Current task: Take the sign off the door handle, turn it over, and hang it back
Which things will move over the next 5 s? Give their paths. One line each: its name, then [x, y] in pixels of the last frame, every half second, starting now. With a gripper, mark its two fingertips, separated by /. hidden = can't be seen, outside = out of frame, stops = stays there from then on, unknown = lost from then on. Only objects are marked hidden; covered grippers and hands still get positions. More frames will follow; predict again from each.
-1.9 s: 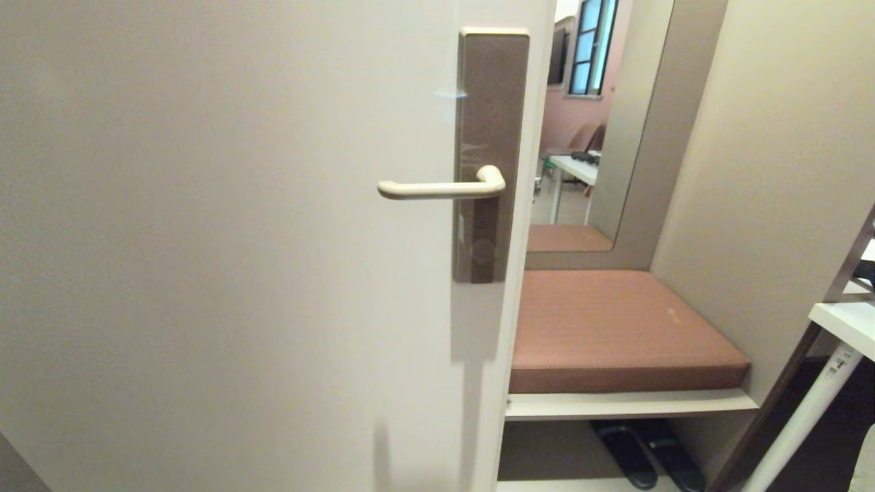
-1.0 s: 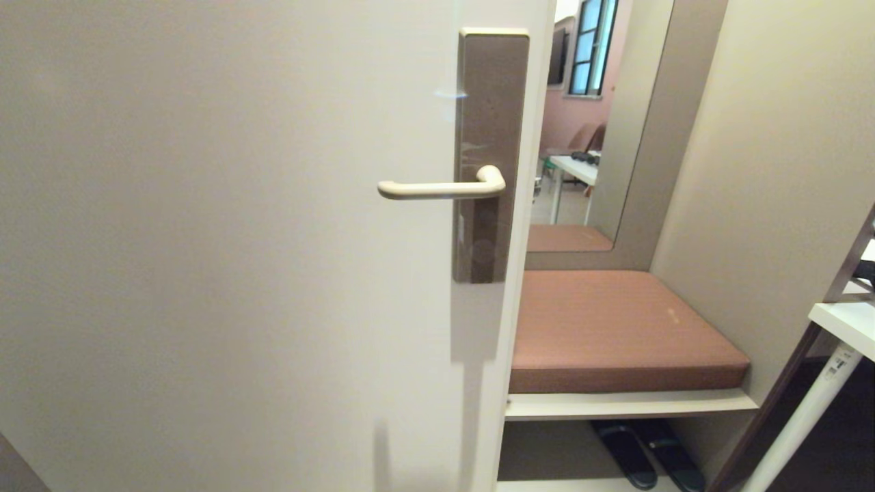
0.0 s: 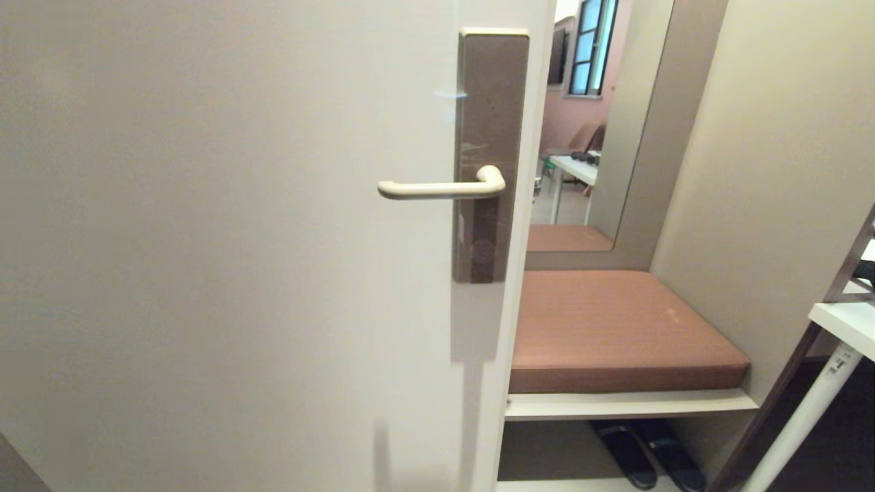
white door hanger sign: hidden hidden hidden hidden hidden hidden hidden hidden hidden [869, 325] [861, 280]
robot's right gripper: outside outside outside outside outside outside outside outside outside outside [847, 269]/[849, 269]

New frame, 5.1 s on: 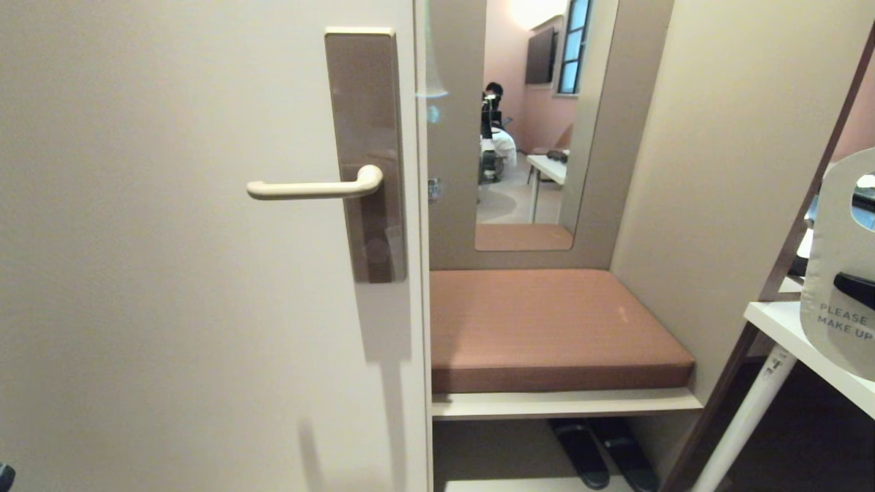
white door hanger sign: [859, 268] [848, 274] [835, 284] [767, 257] [699, 231] [637, 212] [605, 227] [574, 226] [531, 170] [479, 190] [452, 196]
robot's left gripper: outside/[0, 467] [87, 318]/[88, 319] [197, 336]/[198, 337] [276, 314]/[277, 315] [341, 295]/[342, 297] [356, 305]/[359, 310] [350, 292]/[380, 336] [358, 270]/[402, 333] [369, 281]/[419, 355] [390, 268]/[447, 343] [419, 279]/[484, 372]
robot's right gripper: [837, 270]/[839, 269] [813, 278]/[815, 277] [793, 296]/[793, 295] [765, 281]/[765, 279] [666, 242]/[666, 240] [588, 253]/[588, 251] [567, 266]/[567, 263] [537, 270]/[537, 267] [482, 210]/[482, 208] [436, 244]/[436, 242] [408, 248]/[408, 246]

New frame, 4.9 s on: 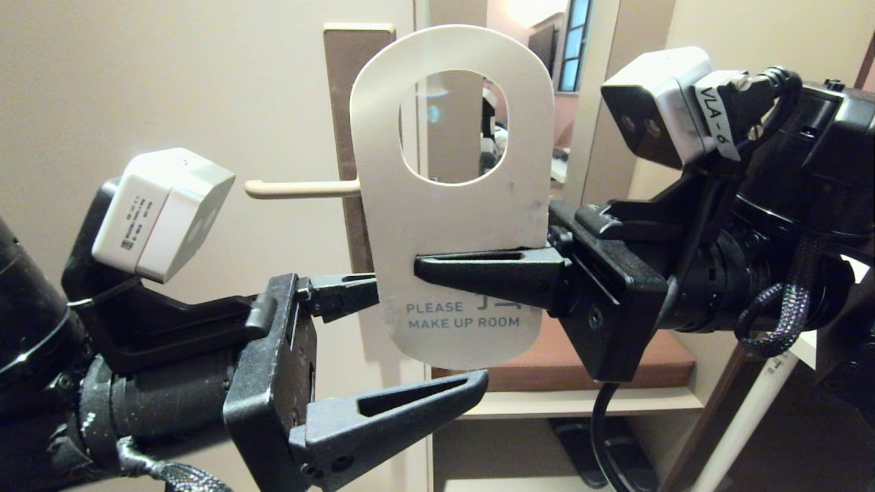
white door hanger sign: [455, 198] [433, 179] [413, 183] [409, 186] [410, 191] [414, 204] [414, 215] [412, 216] [391, 224] [361, 237] [351, 240]
robot's left gripper: [416, 279]/[481, 371] [433, 283]/[503, 382] [446, 290]/[522, 399] [456, 307]/[537, 436] [458, 305]/[541, 440] [473, 331]/[505, 384] [489, 353]/[491, 357] [489, 355]/[491, 359] [476, 381]/[478, 385] [439, 361]/[441, 365] [426, 348]/[428, 351]
robot's right gripper: [413, 252]/[413, 250] [386, 238]/[386, 236] [366, 259]/[367, 257] [362, 264]/[363, 261] [363, 267]/[364, 265] [366, 276]/[367, 273] [368, 279]/[369, 276] [363, 312]/[380, 257] [376, 342]/[400, 252] [432, 329]/[441, 240] [523, 332]/[507, 248]

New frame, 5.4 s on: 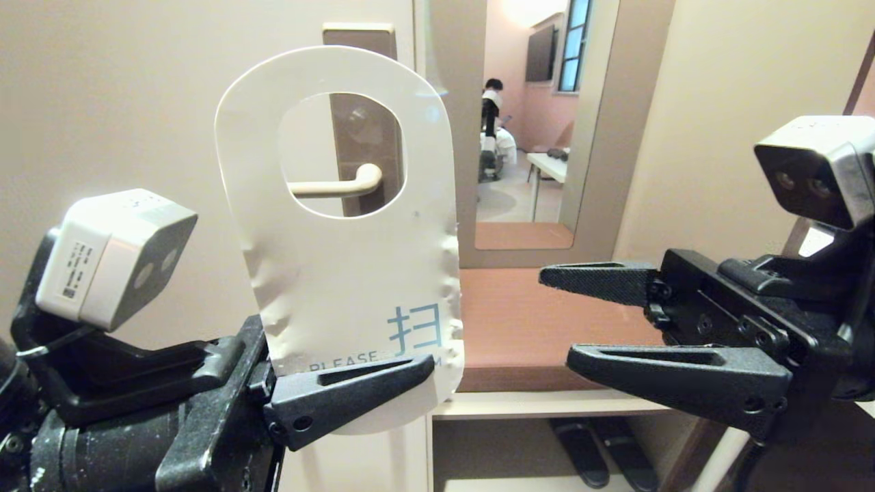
white door hanger sign: [347, 241] [304, 246] [250, 277] [195, 309] [194, 359] [201, 380] [226, 376] [238, 339] [244, 309] [227, 283] [197, 265]
robot's left gripper: [425, 351]/[426, 354] [402, 365]/[403, 368] [352, 414]/[352, 419] [331, 432]/[331, 437] [328, 459]/[328, 464] [327, 469]/[327, 475] [340, 463]/[340, 468] [355, 434]/[355, 438] [353, 411]/[354, 415] [329, 365]/[330, 367] [288, 318]/[289, 320]
robot's right gripper: [567, 343]/[541, 263] [583, 284]/[584, 281] [674, 342]/[674, 341] [755, 391]/[757, 390] [802, 433]/[804, 433] [787, 481]/[788, 481] outside outside outside outside outside

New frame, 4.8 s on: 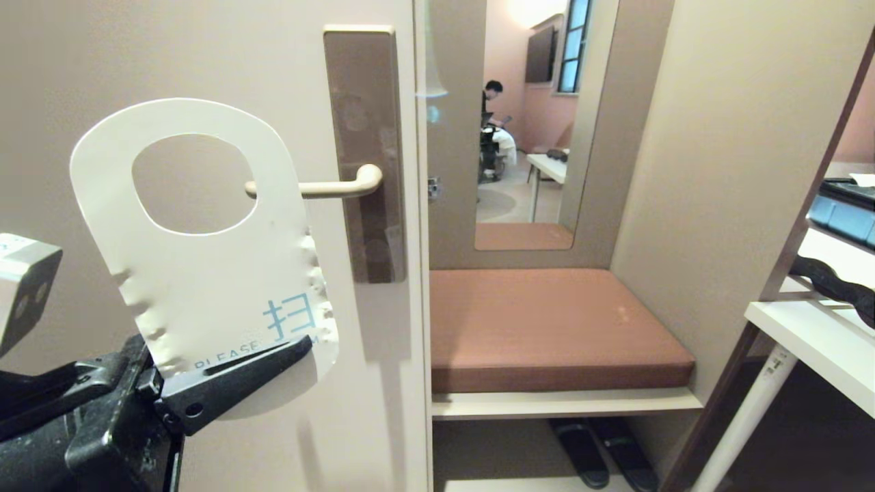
white door hanger sign: [209, 261] [180, 270] [150, 279] [124, 286] [144, 265] [164, 245] [183, 229] [196, 229] [212, 228] [227, 227] [237, 227]
robot's left gripper: [304, 335]/[305, 337] [258, 297]/[259, 298] [214, 300]/[216, 301] [190, 332]/[192, 332] [198, 310]/[200, 310] [212, 269]/[214, 269] [225, 274]/[227, 275] [236, 265]/[238, 265] [248, 270]/[250, 271] [264, 272]/[266, 273] [269, 269]/[271, 269]

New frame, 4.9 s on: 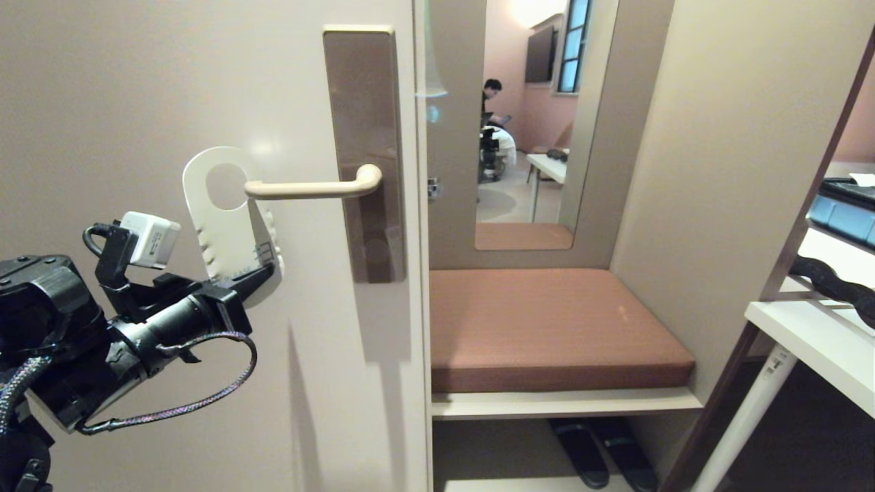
white door hanger sign: [234, 225] [246, 229] [266, 227] [286, 229] [299, 231] [301, 231] [302, 231] [303, 235] [314, 242] [318, 243] [338, 241]
robot's left gripper: [267, 268]/[269, 268] [273, 267]/[275, 267] [294, 266]/[296, 267] [314, 271]/[316, 272] [320, 272]/[322, 273] [309, 268]/[311, 268] [316, 270]/[318, 270] [316, 276]/[318, 276] [323, 279]/[325, 279] [335, 279]/[337, 279] [347, 274]/[350, 274]

